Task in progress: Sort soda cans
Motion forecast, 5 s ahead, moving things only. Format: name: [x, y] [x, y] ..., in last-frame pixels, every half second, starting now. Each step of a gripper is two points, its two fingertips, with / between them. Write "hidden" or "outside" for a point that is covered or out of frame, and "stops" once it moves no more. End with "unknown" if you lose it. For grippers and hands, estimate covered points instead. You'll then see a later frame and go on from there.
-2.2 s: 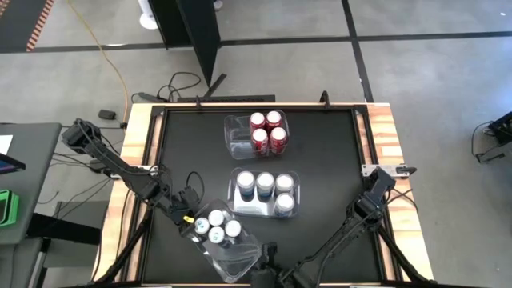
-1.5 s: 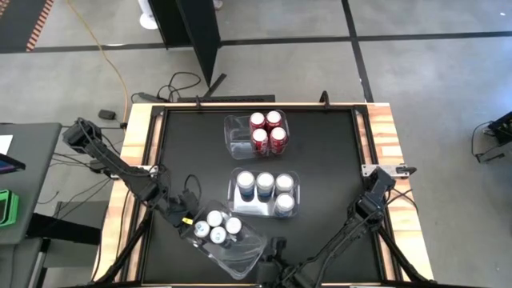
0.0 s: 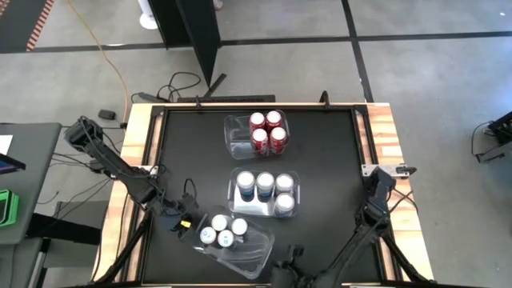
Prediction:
clear bin of silver cans: [234, 243] [234, 243] [234, 243] [237, 243] [243, 242] [249, 240] [253, 238] [255, 242] [255, 242] [255, 240] [254, 234]
left gripper: [201, 223]/[199, 225] [197, 228]/[195, 230] [195, 232]/[193, 233] [198, 235]/[196, 237] [205, 238]/[203, 239] [211, 236]/[210, 238] [215, 233]/[214, 235] stops
right gripper: [270, 266]/[271, 265] [267, 269]/[268, 267] [265, 269]/[266, 267] [268, 263]/[269, 262] [275, 258]/[276, 257] [280, 258]/[282, 256] [283, 256]/[285, 255] [287, 262]/[289, 261] [282, 270]/[284, 268] [274, 270]/[275, 269] [275, 259]/[277, 258]

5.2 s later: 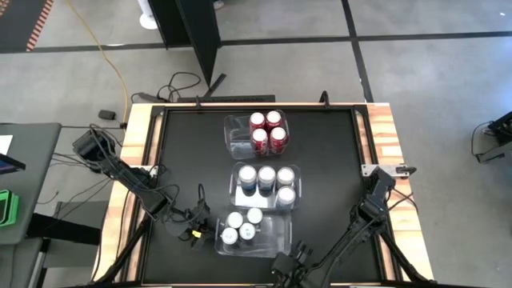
left gripper: [216, 233]/[215, 234] [216, 233]/[215, 234] [213, 222]/[213, 224] [210, 202]/[210, 203] [208, 176]/[208, 178] [210, 166]/[210, 167] [212, 155]/[212, 157] [218, 149]/[218, 150] [228, 149]/[228, 150] [230, 146]/[230, 148] [229, 143]/[229, 145]
right gripper: [276, 255]/[278, 254] [289, 262]/[290, 260] [276, 272]/[277, 270] [242, 268]/[242, 266] [213, 228]/[212, 225] [240, 197]/[240, 195] [268, 167]/[267, 165] [286, 149]/[286, 147] [290, 149]/[290, 148] [289, 147]/[289, 146] [288, 144]/[288, 142]

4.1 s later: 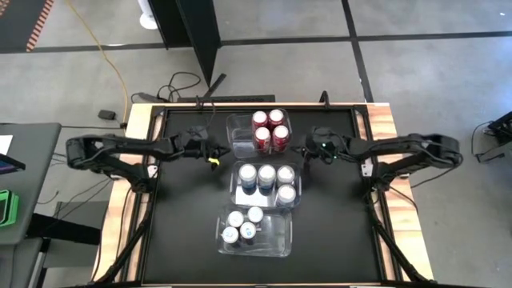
clear bin of red cans: [259, 133] [260, 130] [260, 127] [262, 124] [263, 121] stops
left gripper: [230, 149]/[230, 150] [229, 146]/[229, 147] [229, 143]/[229, 144] [230, 140]/[230, 142] [237, 138]/[237, 140] [235, 136]/[235, 137] [227, 143]/[227, 144] [221, 162]/[221, 164] [220, 179]/[220, 180] [222, 188]/[222, 189] [224, 191]/[224, 192]
right gripper: [290, 150]/[290, 148] [289, 147]/[289, 145] [287, 143]/[287, 142] [287, 142]/[287, 140] [288, 142]/[288, 140] [289, 142]/[289, 140] [297, 144]/[297, 143] [305, 165]/[305, 163] [306, 185]/[306, 184] [298, 205]/[298, 203] [290, 211]/[290, 209]

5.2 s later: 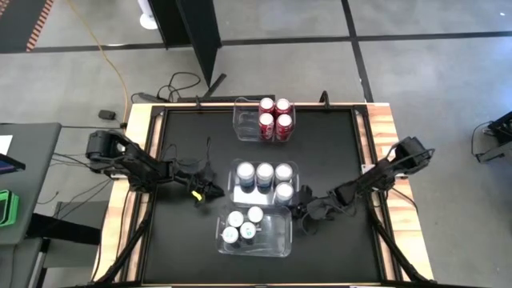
clear bin of blue cans: [263, 183] [265, 176] [266, 169] [267, 164] [269, 161] [269, 159] [267, 157] [266, 156] stops
left gripper: [225, 191]/[225, 193] [229, 185]/[229, 186] [233, 178]/[233, 179] [234, 177]/[234, 179] [232, 181]/[232, 182] [234, 180]/[234, 182] [237, 178]/[237, 180] [239, 174]/[239, 176] [237, 165]/[237, 166] [235, 169]/[235, 170] [232, 168]/[232, 170]
right gripper: [286, 209]/[286, 207] [285, 203]/[285, 202] [284, 197]/[284, 196] [283, 195]/[283, 193] [284, 194]/[284, 192] [283, 188]/[283, 186] [281, 180]/[282, 178] [282, 188]/[282, 186] [282, 192]/[282, 190] [293, 187]/[294, 185] [300, 174]/[301, 172]

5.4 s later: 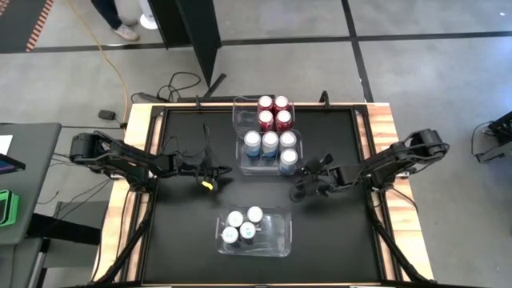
clear bin of silver cans: [254, 231] [254, 231] [254, 231] [254, 231] [254, 231] [254, 231] [254, 231] [255, 229] [256, 226] [263, 212] [265, 201]
left gripper: [232, 168]/[232, 170] [232, 170]/[232, 172] [232, 172]/[232, 174] [223, 182]/[223, 183] [214, 191]/[214, 193] [196, 216]/[195, 217] [198, 232]/[197, 233] [208, 232]/[208, 234] [219, 229]/[219, 230] [226, 212]/[226, 214] [229, 210]/[229, 211]
right gripper: [296, 170]/[297, 169] [295, 170]/[296, 169] [294, 170]/[295, 169] [290, 185]/[291, 184] [286, 200]/[286, 198] [277, 239]/[277, 238] [280, 268]/[280, 266] [279, 268]/[280, 266] [278, 261]/[278, 259] [278, 245]/[279, 243] [279, 233]/[280, 231]

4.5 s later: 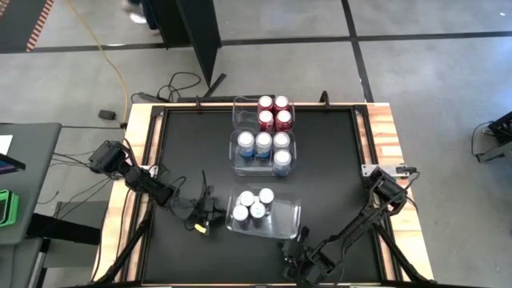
clear bin of silver cans: [263, 212] [265, 201] [265, 193] stops
left gripper: [226, 212]/[226, 214] [229, 210]/[229, 211] [231, 207]/[231, 208] [229, 204]/[229, 205] [225, 207]/[225, 209] [217, 194]/[217, 196] [209, 181]/[209, 182] [203, 170]/[203, 172] stops
right gripper: [278, 245]/[279, 243] [279, 233]/[280, 231] [279, 223]/[281, 221] [279, 225]/[280, 224] [280, 234]/[282, 232] [292, 216]/[293, 215] [305, 199]/[305, 197] [315, 184]/[315, 183] [320, 181]/[320, 179] [324, 178]/[324, 177] [324, 178]/[324, 177]

